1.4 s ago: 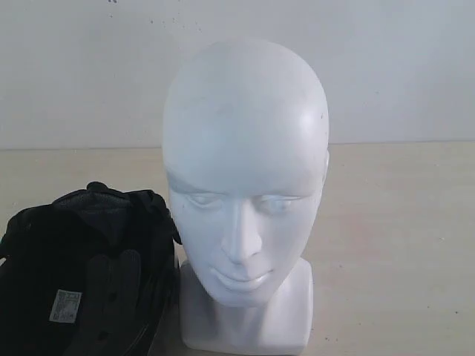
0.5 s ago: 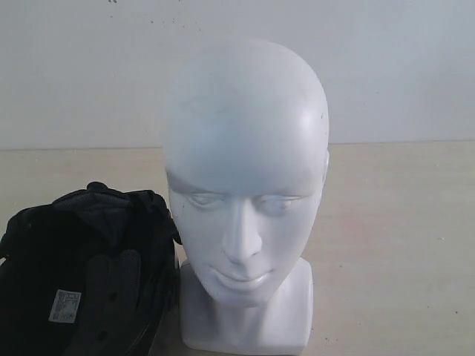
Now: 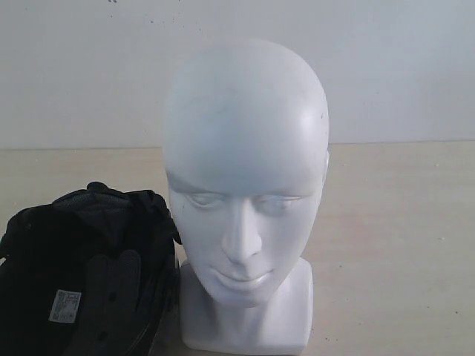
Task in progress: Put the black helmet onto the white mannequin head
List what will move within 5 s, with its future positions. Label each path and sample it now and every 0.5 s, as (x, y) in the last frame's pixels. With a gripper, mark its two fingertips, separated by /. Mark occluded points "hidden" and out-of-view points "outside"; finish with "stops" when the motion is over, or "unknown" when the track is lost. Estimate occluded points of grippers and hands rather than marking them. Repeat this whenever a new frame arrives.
robot's left gripper: outside outside outside outside outside outside (29, 307)/(41, 314) (70, 281)/(105, 290) (92, 271)/(129, 275) (102, 282)/(135, 288) (87, 273)/(117, 290)

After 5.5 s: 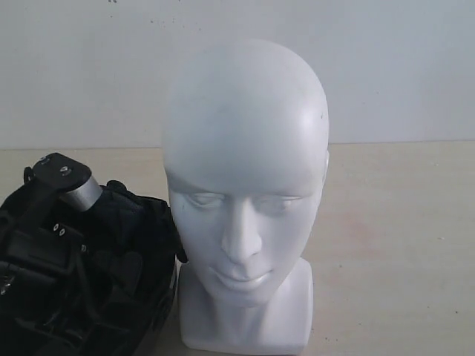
black helmet with visor: (86, 279) (89, 278) (88, 276) (86, 276) (87, 276) (91, 277) (90, 277) (90, 275) (92, 273) (93, 272) (93, 268)
robot's left gripper: (85, 268)/(115, 285) (93, 297)/(122, 313) (90, 298)/(120, 318) (87, 287)/(121, 306) (103, 289)/(138, 308) (112, 305)/(146, 324) (117, 303)/(145, 318) (111, 303)/(139, 323) (118, 288)/(146, 306) (119, 297)/(142, 314) (99, 282)/(120, 294)

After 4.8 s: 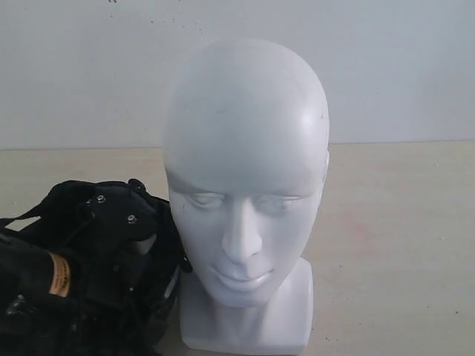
black helmet with visor: (94, 272) (91, 261) (74, 242) (50, 223) (18, 209) (4, 178) (0, 138) (0, 94) (0, 48) (0, 9) (25, 0)
robot's left gripper: (110, 293)/(132, 308) (71, 252)/(94, 261) (26, 223)/(45, 233) (9, 209)/(22, 221) outside outside stops

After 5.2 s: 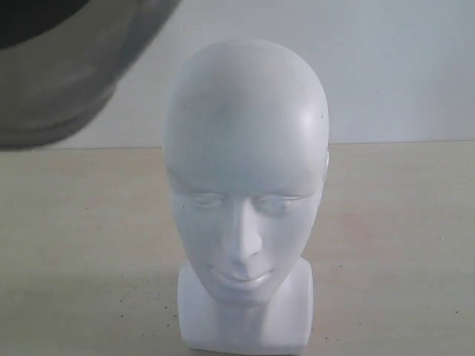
black helmet with visor: (37, 0) (244, 0) (327, 0) (347, 12) (346, 15) (344, 15) (345, 37) (340, 43) (338, 45) (339, 48) (339, 50)

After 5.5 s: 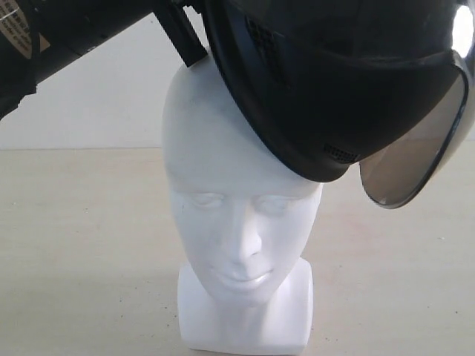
black helmet with visor: (339, 52) (337, 50) (316, 38) (297, 29) (289, 53) (282, 95) (274, 120) (264, 120) (255, 121) (249, 122) (250, 125)
robot's left gripper: outside outside outside outside outside outside (134, 36)/outside (116, 55)/(92, 18) (117, 63)/(94, 27) (111, 75)/(87, 37) (108, 95)/(85, 55)

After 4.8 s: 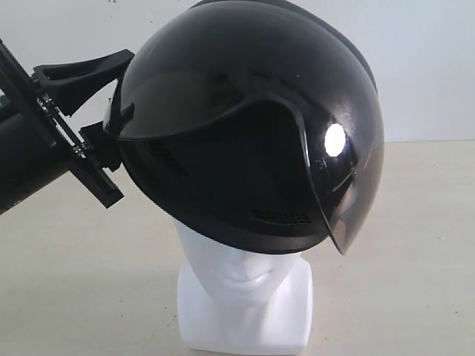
black helmet with visor: (248, 125) (253, 126) (254, 126) (249, 123) (223, 119) (226, 118) (237, 114) (240, 111) stops
robot's left gripper: (108, 94)/(84, 54) (109, 110)/(86, 69) (107, 113)/(84, 73) (101, 140)/(81, 97) (95, 158)/(94, 155) (87, 148)/(86, 144) (87, 151)/(79, 118) (87, 148)/(78, 115) (81, 161)/(73, 124) (67, 160)/(58, 122) (54, 164)/(45, 126)

